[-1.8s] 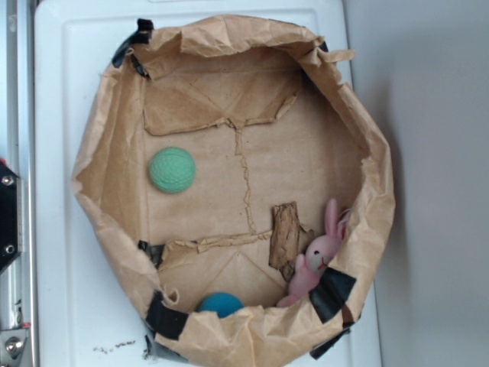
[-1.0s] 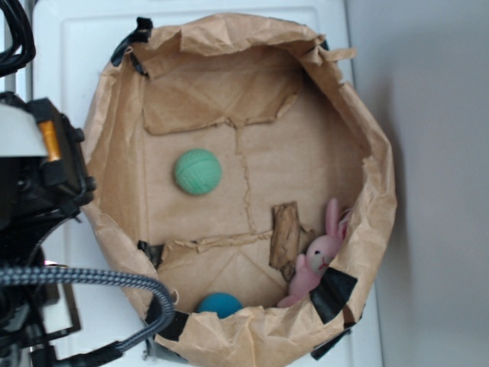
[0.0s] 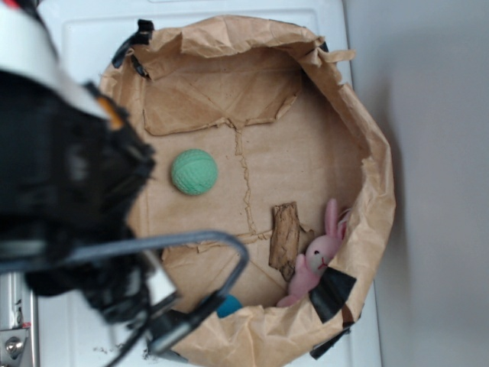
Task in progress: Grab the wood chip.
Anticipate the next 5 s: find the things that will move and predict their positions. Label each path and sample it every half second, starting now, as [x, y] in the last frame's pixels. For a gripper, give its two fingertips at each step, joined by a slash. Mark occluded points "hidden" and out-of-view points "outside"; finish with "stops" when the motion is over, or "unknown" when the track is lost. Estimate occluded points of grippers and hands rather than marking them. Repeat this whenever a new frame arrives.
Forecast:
brown wood chip: [284, 239] [284, 239] [284, 239] [284, 239] [284, 239] [284, 239] [285, 241] [282, 247] [279, 258] stops
pink plush bunny: [316, 260] [316, 260] [316, 260] [316, 260] [316, 260] [317, 260] [322, 261] [325, 264] [320, 265] stops
black robot gripper: [96, 187]/[138, 271] [161, 175]/[204, 235] [193, 190]/[238, 242] [212, 206]/[257, 255] [215, 208]/[260, 258] [248, 207]/[291, 257] [277, 204]/[319, 247] [288, 210]/[321, 241] [274, 187]/[313, 218] [254, 168]/[300, 203] [242, 187]/[289, 226]

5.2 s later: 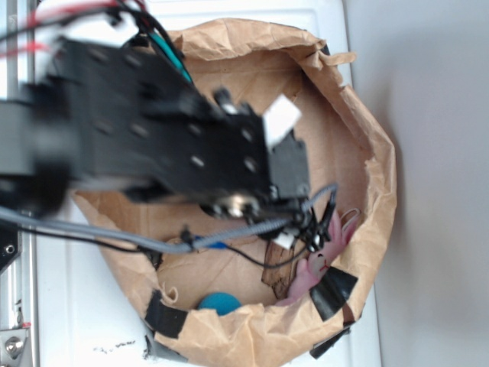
brown wood chip: [279, 258] [279, 258] [279, 258] [279, 258] [279, 258] [279, 258] [279, 258] [279, 258] [277, 261] [272, 267] [262, 258]
pink plush bunny: [319, 263] [319, 266] [322, 268] [320, 268] [320, 268] [319, 268] [319, 268] [321, 271] [323, 276] [322, 282] [320, 283]
black robot gripper: [237, 195]/[284, 236] [262, 220]/[310, 259] [281, 223]/[318, 254] [279, 207]/[310, 231] [269, 174]/[309, 203] [250, 170]/[298, 205] [259, 201]/[306, 236] [268, 219]/[315, 251] [270, 232]/[309, 254] [266, 244]/[291, 259] [256, 235]/[281, 249]

